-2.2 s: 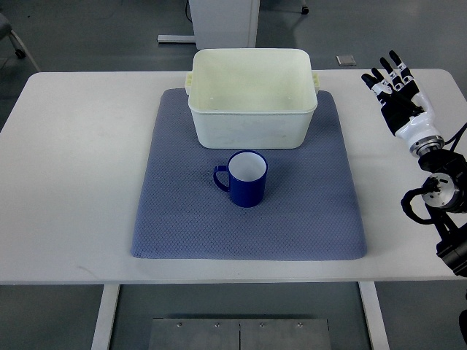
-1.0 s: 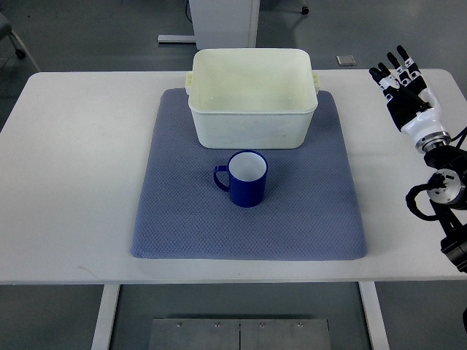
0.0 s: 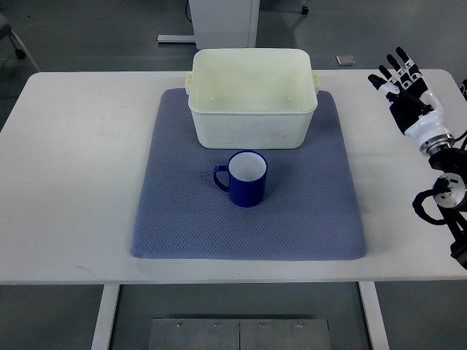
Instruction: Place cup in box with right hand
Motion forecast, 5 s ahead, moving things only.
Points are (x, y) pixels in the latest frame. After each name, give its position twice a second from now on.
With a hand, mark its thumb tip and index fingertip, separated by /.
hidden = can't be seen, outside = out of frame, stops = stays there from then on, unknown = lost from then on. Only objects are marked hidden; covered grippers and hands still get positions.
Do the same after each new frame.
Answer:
right robot hand: (370, 77)/(398, 48) (349, 64)/(374, 22) (324, 62)/(343, 4) (289, 105)/(292, 30) (262, 149)/(255, 71) (253, 168)/(247, 94) (245, 186)/(239, 117) (239, 195)/(237, 128) (236, 194)/(234, 136) (232, 193)/(230, 145) (229, 191)/(227, 153)

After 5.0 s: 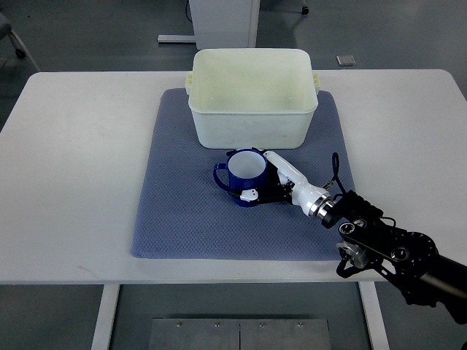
blue mug: (245, 177) (258, 159) (287, 124) (293, 83) (279, 58) (269, 60) (269, 66) (256, 97) (244, 102) stops
right robot hand: (228, 192)/(227, 153) (240, 171)/(240, 134) (268, 137)/(267, 98) (271, 96)/(272, 54) (256, 68)/(259, 29) (245, 67)/(251, 33) (245, 71)/(252, 40) (244, 82)/(267, 32) (256, 73)/(284, 18) (303, 60)/(334, 16) (345, 50)/(379, 17)

